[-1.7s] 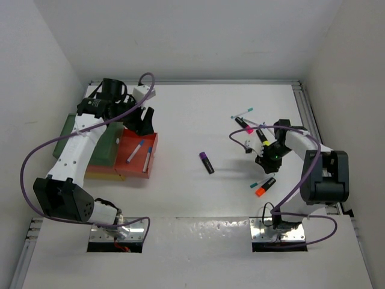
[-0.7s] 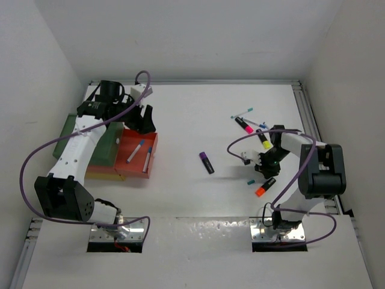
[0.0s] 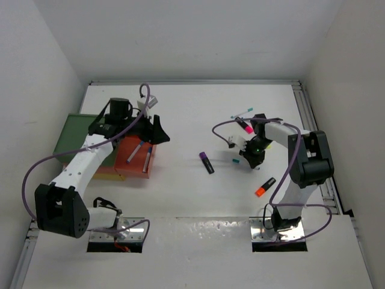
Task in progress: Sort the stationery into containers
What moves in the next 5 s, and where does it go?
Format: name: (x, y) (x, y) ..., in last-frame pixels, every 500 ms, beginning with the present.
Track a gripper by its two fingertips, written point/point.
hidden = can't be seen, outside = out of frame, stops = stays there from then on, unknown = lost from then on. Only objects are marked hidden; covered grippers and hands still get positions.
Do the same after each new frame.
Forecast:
white pen with teal cap: (246, 165) (233, 153) (228, 145) (225, 137) (214, 132) (173, 127) (137, 143) (140, 153) (142, 155) stops
robot's left gripper: (162, 133)/(170, 138) (200, 141)/(206, 143) (222, 136)/(228, 136) (227, 136)/(229, 135) (222, 133)/(222, 133) (173, 124)/(175, 124) (136, 144)/(137, 144) (131, 145)/(140, 146) (148, 112)/(158, 118) (152, 116)/(162, 122) (152, 117)/(163, 123)
robot's right gripper: (252, 167)/(252, 166) (237, 159)/(237, 159) (224, 144)/(225, 144) (221, 143)/(221, 143) (220, 144)/(221, 144) (227, 146)/(230, 146) (237, 145)/(242, 144) (242, 137)/(249, 136) (251, 113)/(253, 112) (256, 115)/(260, 112) (252, 122)/(255, 119)

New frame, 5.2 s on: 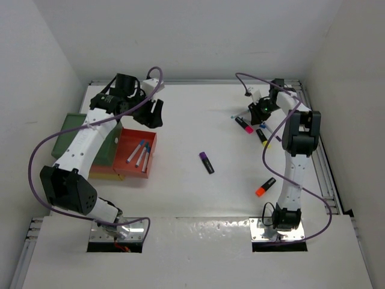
white pen with blue cap: (254, 123) (254, 123) (253, 125) (244, 114) (219, 143) hidden hidden hidden hidden (137, 158) (141, 158)
robot's left gripper: (152, 117)/(162, 124) (151, 119)/(161, 125) (147, 116)/(157, 121) (164, 108)/(171, 118) (193, 125)/(193, 140) (203, 135)/(201, 150) (200, 144)/(200, 147) (160, 147)/(162, 149) (134, 150)/(137, 151) (130, 145)/(143, 147) (138, 103)/(152, 109)
robot's right gripper: (252, 124)/(255, 121) (254, 124)/(254, 124) (253, 126)/(253, 125) (242, 115)/(243, 114) (216, 145)/(216, 145) (208, 146)/(208, 146) (212, 140)/(212, 140) (227, 131)/(230, 130) (226, 132)/(229, 131) (226, 133)/(231, 132) (231, 102)/(238, 102)

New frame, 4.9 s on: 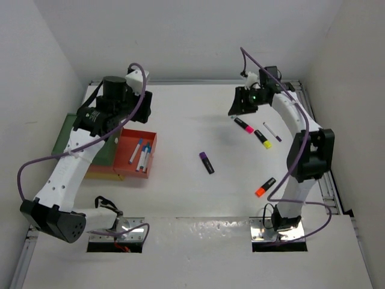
white pen with light teal ends: (242, 113) (242, 113) (242, 113) (240, 112) (229, 112) (228, 133) (231, 155) (230, 155) (225, 160) (205, 138) (196, 134)
robot's left gripper: (137, 106)/(150, 111) (139, 106)/(152, 111) (138, 109)/(152, 114) (137, 111)/(151, 116) (136, 112)/(150, 117) (136, 114)/(150, 120) (138, 117)/(151, 123) (139, 120)/(153, 127) (152, 131)/(166, 137) (174, 132)/(184, 130) (182, 126)/(190, 125)
robot's right gripper: (230, 114)/(236, 113) (236, 103)/(250, 108) (236, 107)/(248, 113) (231, 108)/(239, 110) (224, 111)/(224, 111) (226, 142)/(227, 142) (231, 159)/(234, 158) (231, 161)/(233, 160) (226, 164)/(227, 164) (205, 143)/(206, 143) (195, 138)/(196, 138)

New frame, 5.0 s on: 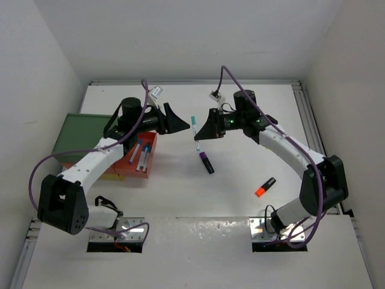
white pen with light teal ends: (196, 134) (191, 132) (188, 131) (158, 123) (136, 144) (137, 148) (144, 154) stops
robot's left gripper: (182, 126)/(190, 125) (187, 124)/(192, 124) (190, 123)/(191, 123) (161, 113)/(162, 113) (137, 136)/(139, 136) (134, 138)/(140, 139) (135, 127)/(145, 130) (136, 126)/(149, 130) (138, 127)/(150, 131) (138, 127)/(150, 131) (142, 124)/(154, 129)
robot's right gripper: (195, 138)/(195, 138) (190, 137)/(190, 137) (187, 136)/(187, 136) (213, 128)/(216, 130) (243, 131)/(247, 132) (259, 134)/(262, 134) (281, 126)/(284, 125) (277, 130)/(281, 128) (273, 135)/(276, 133) (273, 133)/(274, 132) (270, 138)/(271, 137)

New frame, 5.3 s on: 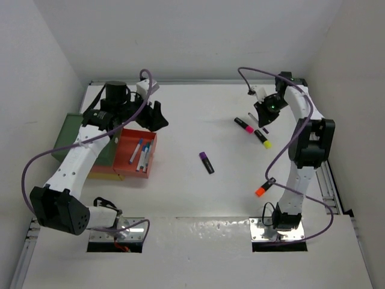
white pen with purple cap: (258, 123) (232, 134) (209, 144) (200, 146) (190, 148) (166, 143) (142, 137) (133, 149) (135, 156) (138, 160) (138, 160)
robot's left gripper: (158, 115)/(168, 123) (180, 127)/(187, 129) (188, 138)/(194, 140) (188, 145)/(194, 146) (189, 149)/(192, 150) (186, 151)/(187, 152) (144, 132)/(145, 133) (130, 154)/(132, 155) (126, 140)/(139, 141) (109, 111)/(116, 113) (94, 129)/(104, 131)
robot's right gripper: (260, 126)/(260, 126) (225, 142)/(225, 141) (206, 144)/(206, 142) (196, 141)/(196, 140) (191, 147)/(191, 146) (188, 151)/(186, 140) (203, 132)/(208, 115) (205, 133)/(213, 121) (199, 125)/(208, 117) (189, 122)/(189, 122) (163, 142)/(163, 142)

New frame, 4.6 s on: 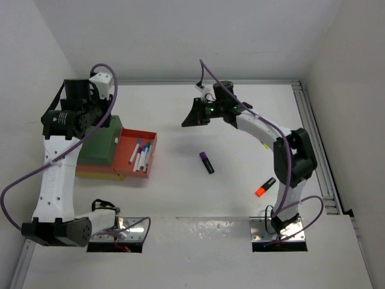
white pen with teal cap: (144, 155) (144, 155) (140, 155) (124, 153) hidden hidden hidden hidden hidden hidden hidden
white pen with blue cap: (141, 158) (141, 158) (137, 158) (121, 155) hidden hidden hidden hidden hidden hidden hidden
white pen with light teal ends: (145, 155) (145, 155) (141, 154) (124, 152) hidden hidden hidden hidden hidden hidden hidden
white pen with purple cap: (138, 160) (138, 160) (133, 159) (117, 157) hidden hidden hidden hidden hidden hidden hidden
grey pen with blue cap: (146, 160) (146, 160) (142, 159) (124, 156) hidden hidden hidden hidden hidden hidden hidden
red drawer: (134, 154) (134, 153) (129, 153) (112, 151) (102, 151) stops
robot's left gripper: (104, 116)/(110, 117) (94, 131)/(104, 133) (95, 137)/(105, 138) (98, 133)/(107, 135) (99, 130)/(106, 131) (99, 129)/(105, 130) (99, 129)/(105, 130) (101, 129)/(106, 129) stops
robot's right gripper: (182, 125)/(182, 125) (160, 145)/(160, 145) (148, 150)/(149, 150) (132, 147)/(132, 147) (120, 146)/(120, 147) (121, 145)/(123, 146) (128, 134)/(131, 137) (118, 137)/(122, 140) (115, 135)/(119, 138) (113, 140)/(116, 142) (119, 140)/(120, 141)

